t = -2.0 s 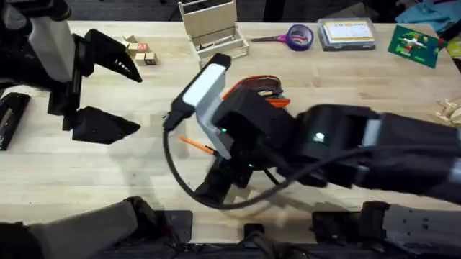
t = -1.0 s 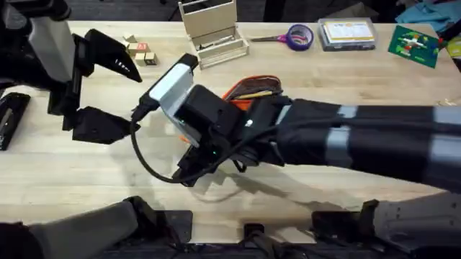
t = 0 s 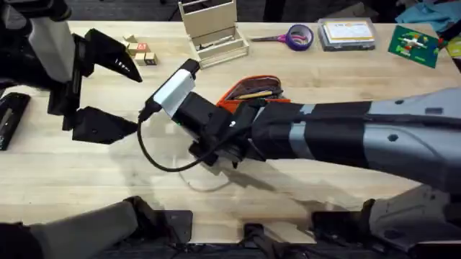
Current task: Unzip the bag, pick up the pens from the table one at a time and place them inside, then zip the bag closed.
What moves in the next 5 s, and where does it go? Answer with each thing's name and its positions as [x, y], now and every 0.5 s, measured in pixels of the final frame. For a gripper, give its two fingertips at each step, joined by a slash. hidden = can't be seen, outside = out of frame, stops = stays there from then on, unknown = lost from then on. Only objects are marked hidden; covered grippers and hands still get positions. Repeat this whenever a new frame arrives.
orange pen: hidden hidden [210, 117] [234, 101] [265, 80] hidden hidden hidden hidden hidden hidden
robot's left gripper: [142, 80]/[143, 123] [142, 80]/[143, 123] [142, 80]/[143, 123] [142, 80]/[143, 123] [142, 80]/[142, 123] [142, 80]/[143, 123] [142, 79]/[143, 122] [143, 79]/[144, 122] [143, 79]/[144, 122] [145, 75]/[147, 118] [149, 71]/[151, 115]
robot's right gripper: [201, 145]/[203, 143] [203, 145]/[203, 145] [205, 132]/[205, 132] [245, 76]/[245, 76] [275, 77]/[275, 77] [276, 79]/[276, 79] [271, 82]/[271, 82] [273, 88]/[273, 88] [262, 92]/[262, 92] [251, 100]/[248, 95] [255, 109]/[240, 79]

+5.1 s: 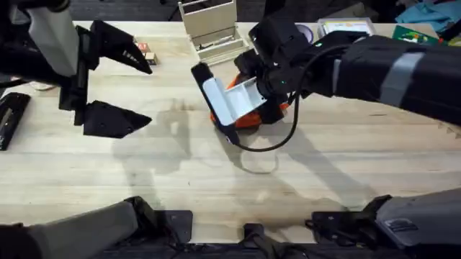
robot's left gripper: [151, 71]/[153, 115] [165, 73]/[163, 118] [172, 75]/[168, 120] [172, 73]/[168, 119] [173, 72]/[171, 116] [186, 88]/[184, 123] [189, 97]/[188, 128] stops
robot's right gripper: [255, 109]/[242, 78] [253, 86]/[263, 43] [257, 81]/[291, 44] [246, 101]/[285, 76] [246, 101]/[285, 78] [246, 100]/[285, 78] [244, 97]/[285, 87] [219, 116]/[258, 115] [204, 122]/[246, 120] [203, 118]/[245, 117] [202, 117]/[243, 116]

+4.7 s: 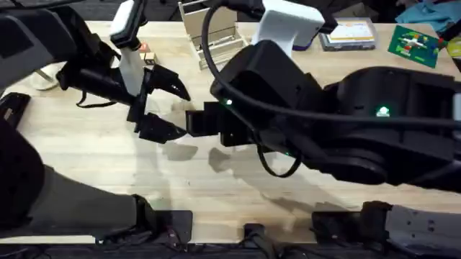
robot's left gripper: [190, 98]/[189, 129] [190, 98]/[189, 129] [190, 98]/[189, 129] [190, 98]/[189, 129] [190, 98]/[189, 129] [190, 98]/[189, 129] [190, 98]/[189, 129] [190, 98]/[189, 129] [190, 99]/[189, 129] [191, 96]/[190, 127] [198, 95]/[198, 122]
robot's right gripper: [203, 117]/[245, 117] [200, 121]/[240, 119] [199, 114]/[237, 114] [201, 108]/[238, 109] [205, 108]/[234, 109] [216, 109]/[228, 110] [222, 109]/[223, 109] [223, 109]/[223, 109] [222, 99]/[222, 99] stops

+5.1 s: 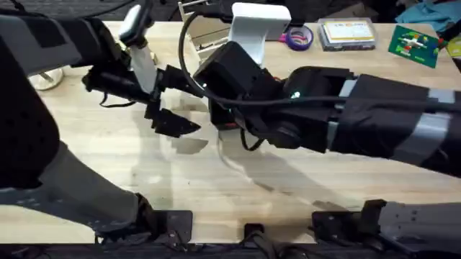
robot's left gripper: [202, 95]/[201, 123] [220, 89]/[218, 118] [227, 91]/[227, 117] [226, 105]/[226, 105] [226, 105]/[226, 105] [226, 105]/[226, 105] [228, 105]/[228, 105] [229, 105]/[229, 105] [227, 106]/[227, 106] [227, 106]/[227, 106] [225, 95]/[227, 119]
robot's right gripper: [223, 98]/[223, 98] [223, 98]/[223, 98] [223, 98]/[223, 98] [223, 98]/[223, 98] [243, 93]/[243, 93] [282, 81]/[282, 81] [298, 81]/[298, 81] [299, 90]/[299, 90] [303, 77]/[336, 85] [324, 72]/[364, 81] [340, 66]/[384, 75]

